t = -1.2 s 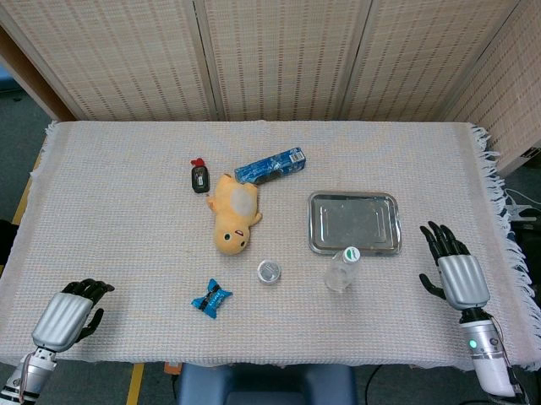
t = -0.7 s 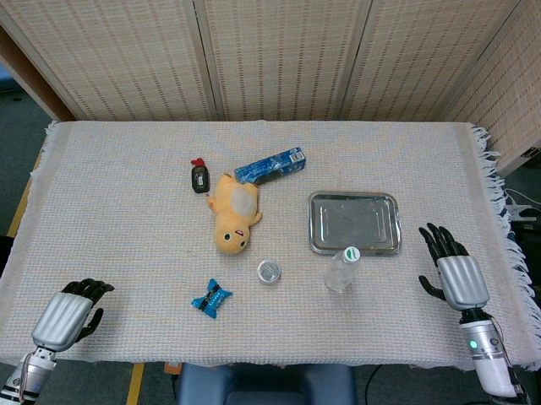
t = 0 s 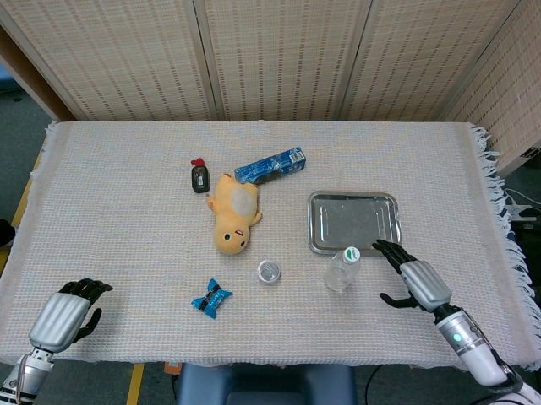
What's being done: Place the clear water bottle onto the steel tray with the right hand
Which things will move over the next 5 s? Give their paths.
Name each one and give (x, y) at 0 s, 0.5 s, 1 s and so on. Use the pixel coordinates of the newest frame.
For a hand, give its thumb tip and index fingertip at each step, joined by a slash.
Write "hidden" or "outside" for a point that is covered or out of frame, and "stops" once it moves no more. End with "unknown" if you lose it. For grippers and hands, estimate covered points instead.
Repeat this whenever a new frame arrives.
clear water bottle: (341, 270) (340, 269) (335, 263) (354, 243) (362, 229) (353, 235) (362, 229) (365, 230) (360, 234) (358, 229) (370, 225)
right robot hand: (380, 294)/(374, 245) (344, 286)/(336, 236) (336, 281)/(338, 240) (356, 258)/(359, 223) (364, 245)/(365, 210) (349, 252)/(361, 214) (366, 244)/(374, 208) (374, 242)/(369, 210) (357, 250)/(357, 216) (353, 247)/(360, 209) (367, 242)/(378, 210)

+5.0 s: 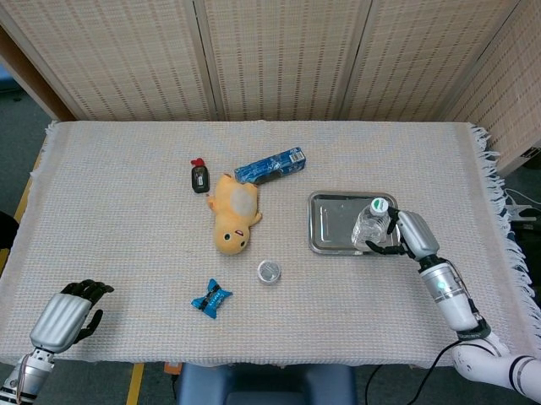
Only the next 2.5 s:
clear water bottle: (370, 225) (371, 215) (370, 212) (369, 213) (372, 220) (385, 223)
right robot hand: (367, 242)/(378, 210) (367, 232)/(376, 195) (367, 226)/(378, 193) (367, 224)/(377, 195) (375, 231)/(374, 193) (392, 235)/(395, 187)

